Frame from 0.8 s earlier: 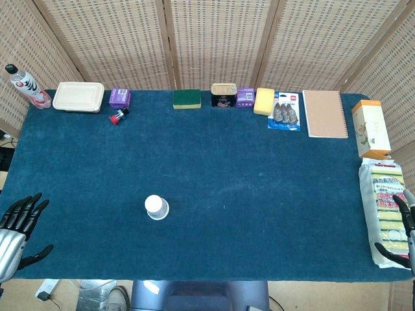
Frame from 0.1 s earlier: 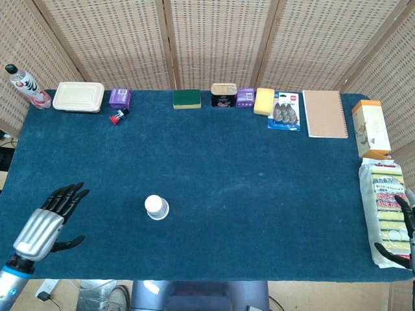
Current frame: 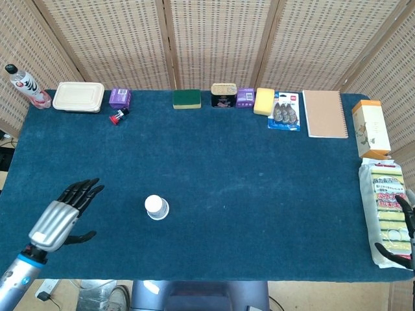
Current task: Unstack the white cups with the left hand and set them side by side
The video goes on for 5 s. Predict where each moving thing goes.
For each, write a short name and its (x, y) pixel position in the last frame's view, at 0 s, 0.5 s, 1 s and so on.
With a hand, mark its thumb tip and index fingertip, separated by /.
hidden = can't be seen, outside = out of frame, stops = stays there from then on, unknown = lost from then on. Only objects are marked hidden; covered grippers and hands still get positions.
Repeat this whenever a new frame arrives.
white paper cup: (156, 207) (156, 207) (156, 207) (156, 207) (156, 207) (156, 207) (153, 202) (140, 192) (129, 194) (129, 200) (134, 202)
left robot hand: (96, 233)/(104, 186) (131, 218)/(148, 181) (150, 219)/(163, 192) (149, 217)/(161, 190) (149, 215)/(161, 190) (149, 214)/(158, 195) (144, 210)/(152, 190) (130, 202)/(137, 180) (119, 203)/(126, 182) (121, 207)/(127, 187) (127, 208)/(132, 190)
right robot hand: (375, 244)/(396, 196) (379, 243)/(402, 195) (381, 242)/(405, 194) (380, 243)/(403, 194) (379, 243)/(401, 194) (379, 244)/(402, 194) (378, 244)/(401, 195) (377, 244)/(399, 195) (375, 244)/(395, 195) (373, 245)/(393, 196) (373, 245)/(392, 196)

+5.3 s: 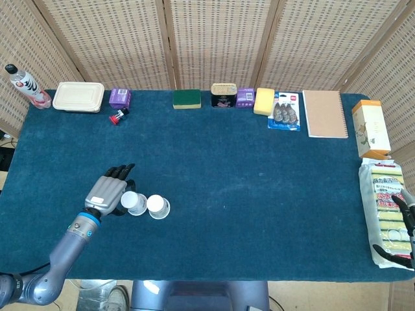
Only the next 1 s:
left robot hand: (127, 209)/(133, 190) (127, 210)/(137, 180) (111, 212)/(121, 167)

